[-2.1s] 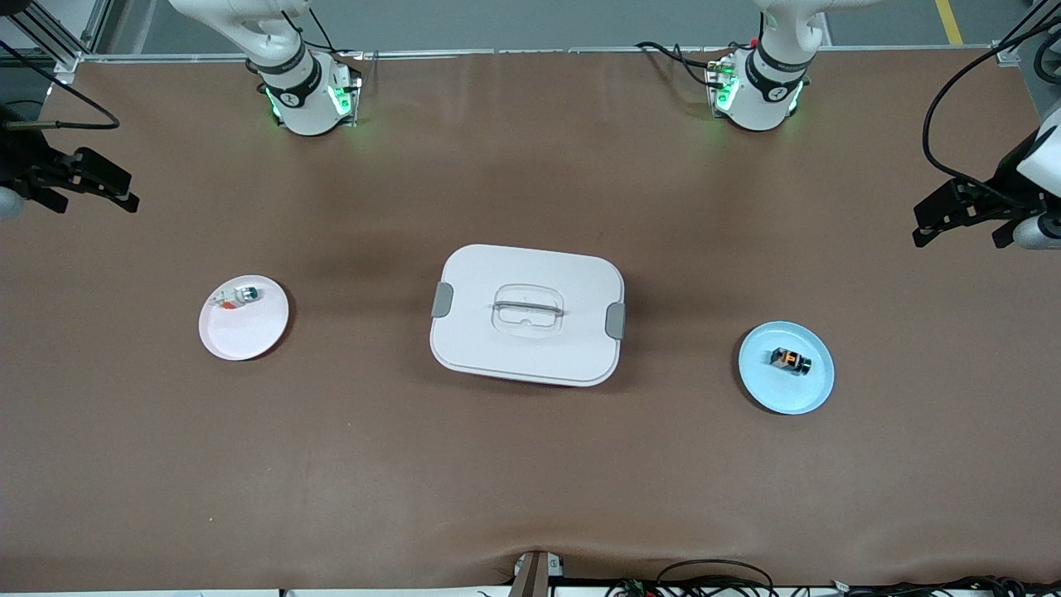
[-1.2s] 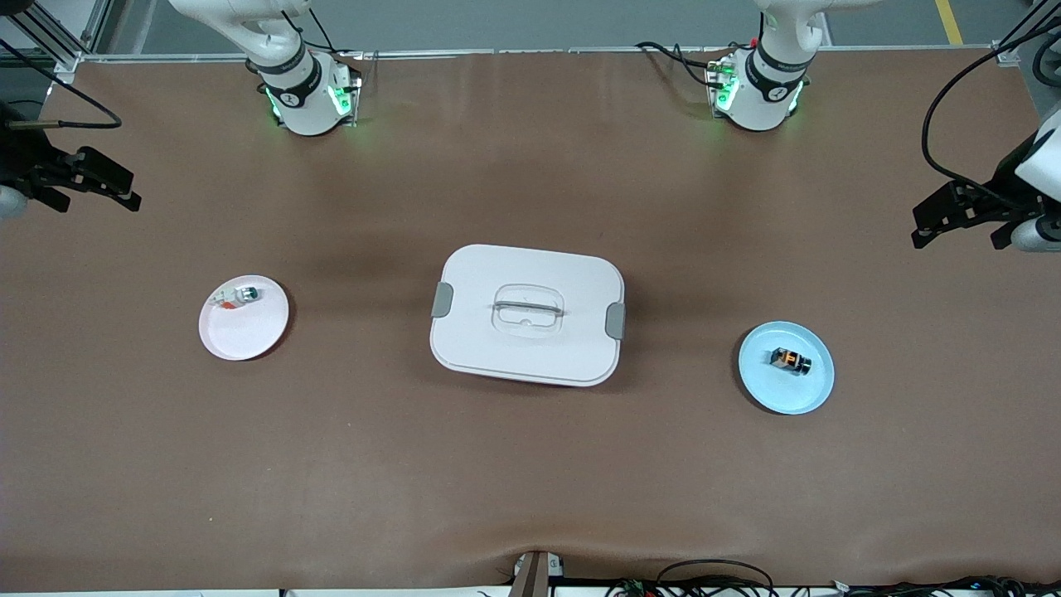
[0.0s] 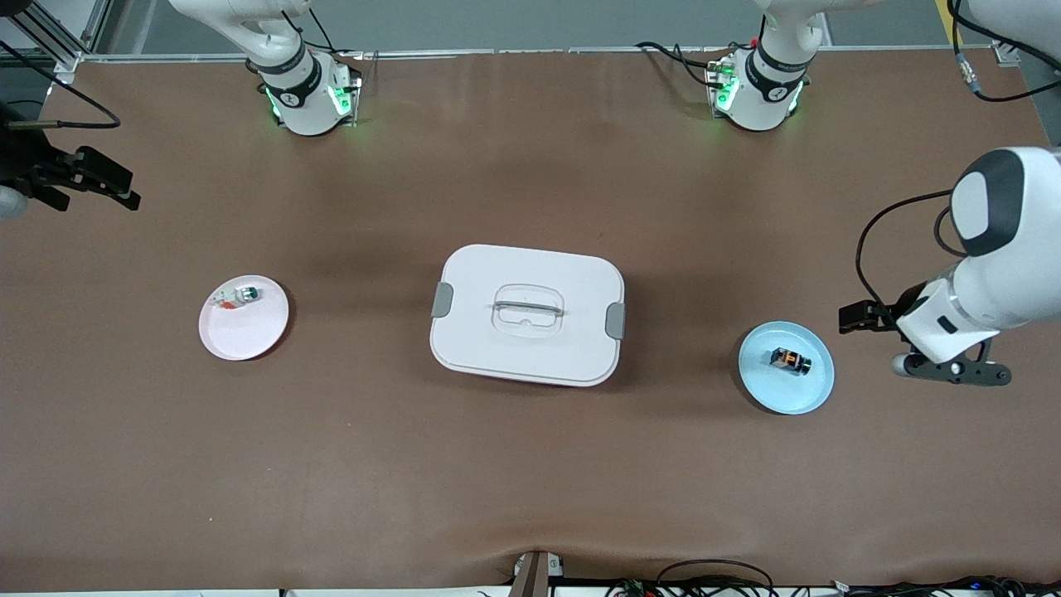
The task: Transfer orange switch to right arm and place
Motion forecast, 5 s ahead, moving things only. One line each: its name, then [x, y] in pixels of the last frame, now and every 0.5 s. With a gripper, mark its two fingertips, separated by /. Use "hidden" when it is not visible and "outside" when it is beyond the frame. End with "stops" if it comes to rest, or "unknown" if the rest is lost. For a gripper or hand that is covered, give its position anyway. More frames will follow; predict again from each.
orange and black switch: [791, 360] [791, 360] [791, 360] [791, 360] [791, 360] [791, 360] [791, 360] [791, 360] [791, 360] [793, 358] [815, 340]
robot's left gripper: [843, 329]/[900, 336] [814, 349]/[865, 362] [798, 353]/[845, 368] [783, 354]/[828, 370] [773, 351]/[817, 366] [771, 354]/[814, 370] [768, 355]/[810, 371] [769, 356]/[811, 372] [772, 359]/[804, 370] [774, 359]/[806, 370] [786, 360]/[819, 370]

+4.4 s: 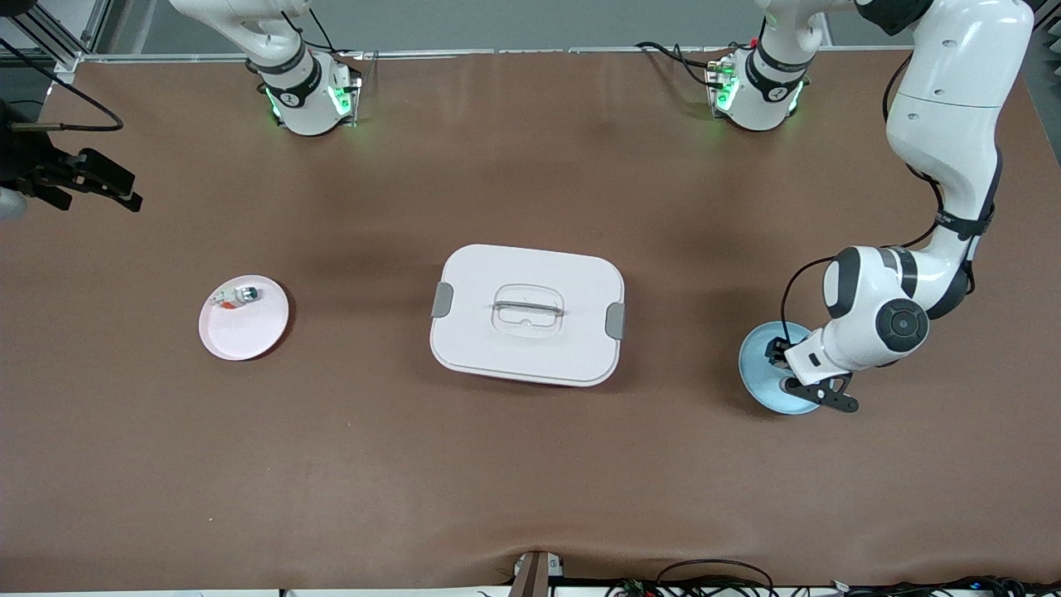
orange and black switch: [791, 360] [813, 343] [834, 325] [836, 309] [811, 296] [786, 282] [731, 281] [675, 280] [618, 286] [559, 285] [495, 265]
robot's left gripper: [774, 359]/[806, 370] [782, 361]/[815, 371] [816, 339]/[852, 350] [851, 303]/[892, 314] [834, 298]/[874, 302] [777, 287]/[816, 283] [737, 282]/[775, 272] [667, 284]/[699, 261] [610, 303]/[622, 264] [550, 301]/[552, 259] [484, 281]/[486, 241]
robot's right gripper: [72, 204]/[137, 205] [74, 202]/[138, 203] [75, 202]/[140, 203] [77, 202]/[140, 203] [68, 202]/[132, 203] [71, 215]/[134, 217] [79, 225]/[141, 228] [95, 239]/[153, 242] [118, 252]/[173, 256] [164, 250]/[209, 251] [244, 240]/[273, 225]

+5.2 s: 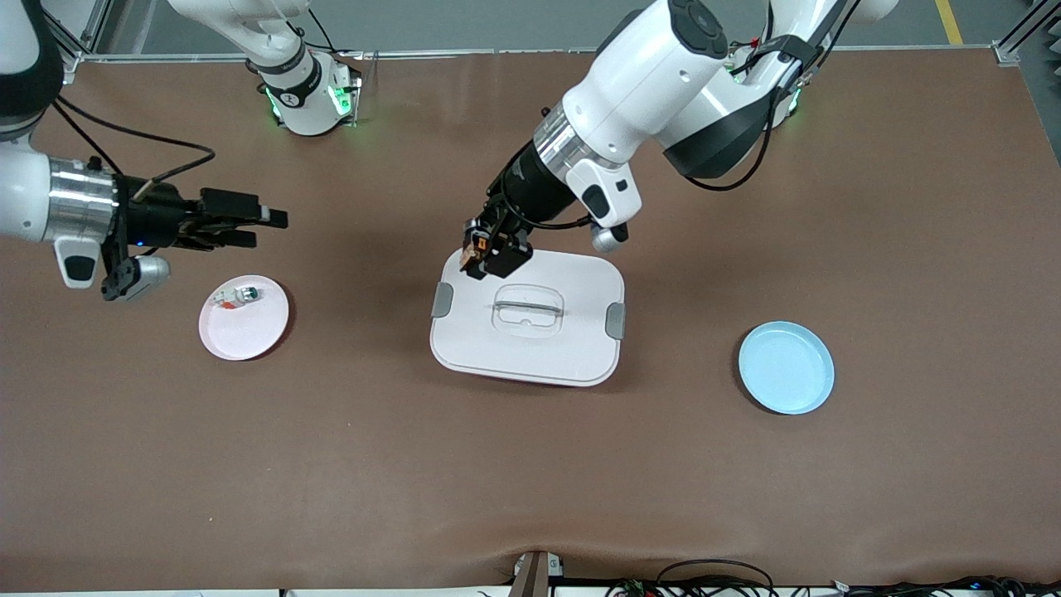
robot's right gripper: [258, 239]/[288, 220] [323, 237]/[355, 204] [369, 245]/[402, 212] [399, 261]/[435, 232] [414, 273]/[450, 246] [430, 274]/[467, 249] [436, 271]/[474, 246] [442, 274]/[480, 251] [450, 273]/[482, 254] [465, 268]/[481, 257] [465, 268]/[481, 258]

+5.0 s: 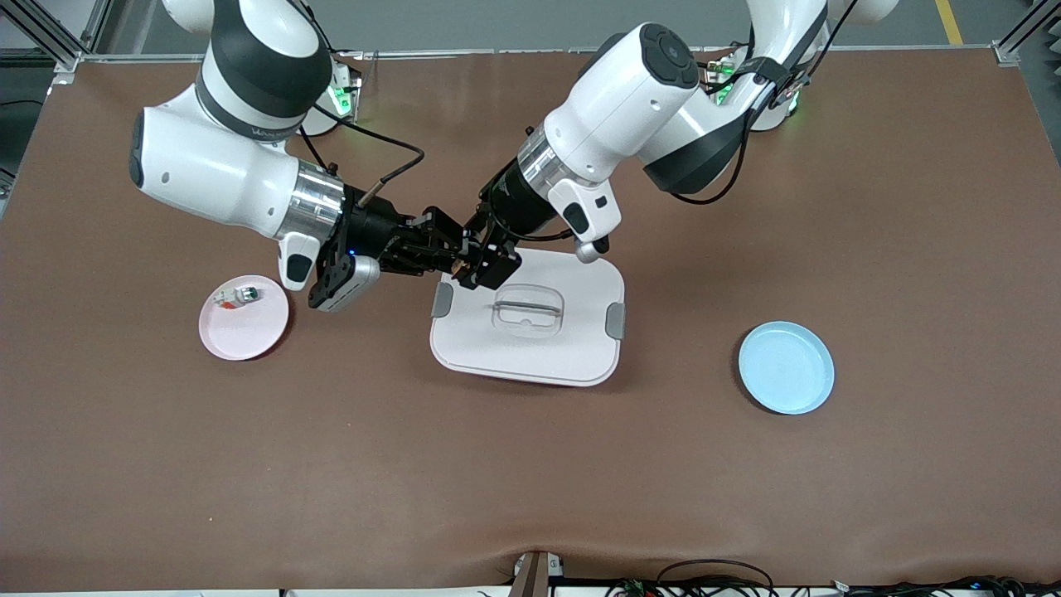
orange and black switch: [462, 265] [461, 274] [399, 297] [337, 320] [302, 325] [276, 328] [262, 327] [248, 325] stops
robot's left gripper: [465, 283]/[467, 234] [470, 288]/[471, 235] [491, 292]/[489, 238] [523, 273]/[522, 222] [564, 255]/[572, 207] [609, 249]/[628, 202] [677, 245]/[708, 202] [740, 250]/[781, 216] [770, 251]/[825, 231] [831, 266]/[891, 252] [873, 262]/[937, 257]
robot's right gripper: [465, 268]/[481, 258] [455, 280]/[472, 264] [400, 302]/[417, 284] [330, 327]/[344, 307] [296, 329]/[308, 310] [266, 336]/[275, 317] [247, 339]/[255, 321] [239, 342]/[247, 324] [241, 337]/[250, 320] [243, 336]/[252, 317] [225, 342]/[246, 303]

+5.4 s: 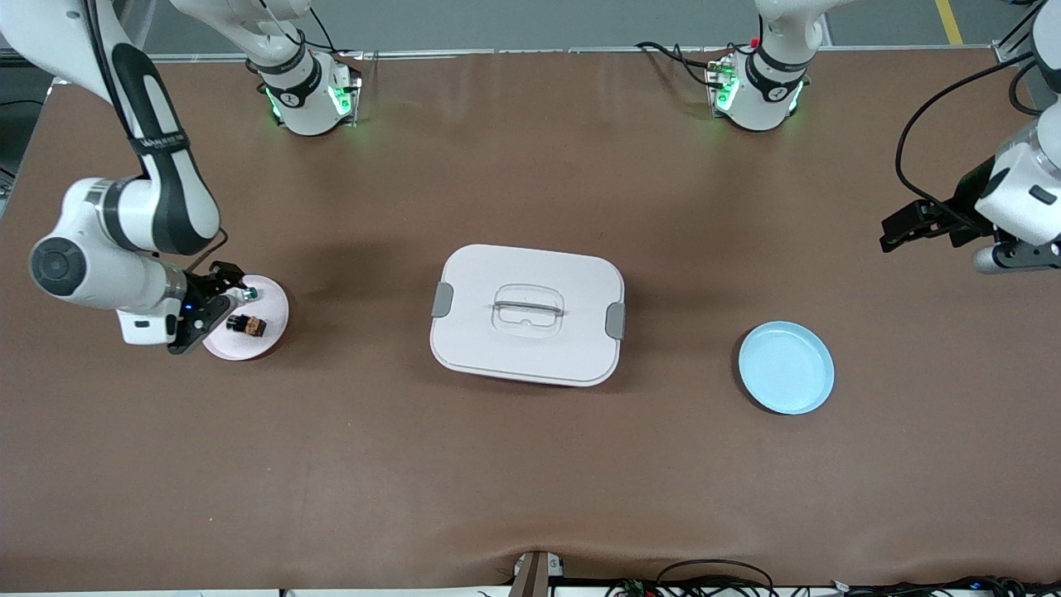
robot's left gripper: [886, 247]/[950, 242] [886, 239]/[950, 233] [893, 241]/[957, 235] [898, 241]/[963, 234] [894, 239]/[958, 234] [892, 239]/[956, 234] [902, 243]/[968, 239] [917, 237]/[987, 233] [912, 216]/[982, 213] [929, 213]/[998, 206] [913, 211]/[982, 207]
robot's right gripper: [206, 320]/[240, 287] [194, 280]/[241, 262] [196, 246]/[248, 238] [166, 217]/[222, 219] [140, 204]/[201, 207] [128, 214]/[193, 218] [112, 210]/[179, 215] [107, 215]/[167, 222] [116, 219]/[178, 224] [104, 211]/[167, 216] [105, 209]/[167, 214]

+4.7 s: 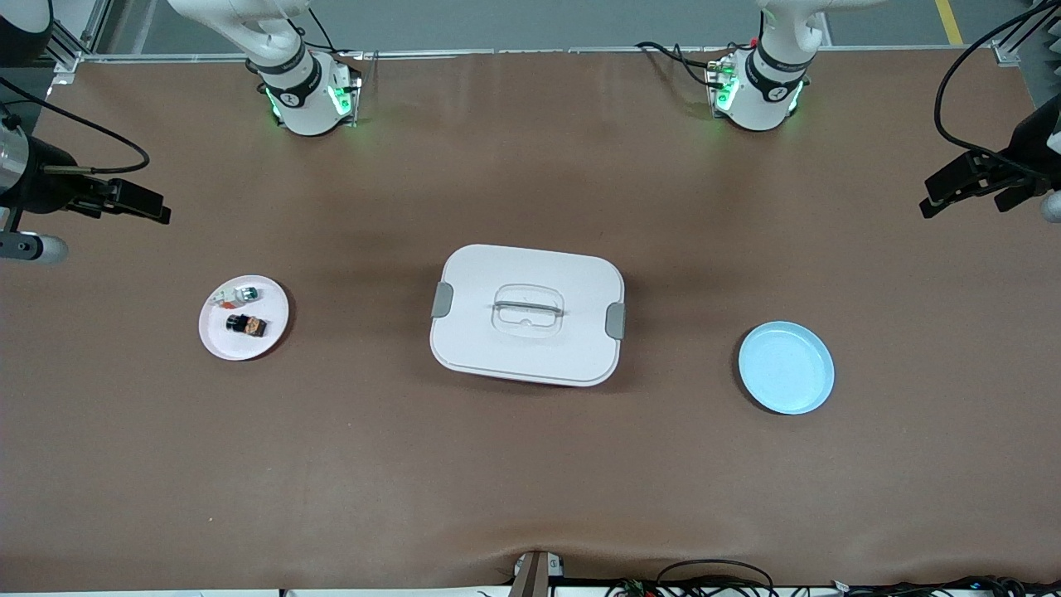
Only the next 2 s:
robot's right gripper: [103, 211]/[166, 216] [105, 206]/[167, 211] [102, 201]/[163, 207] [106, 195]/[167, 199] [102, 190]/[164, 193]

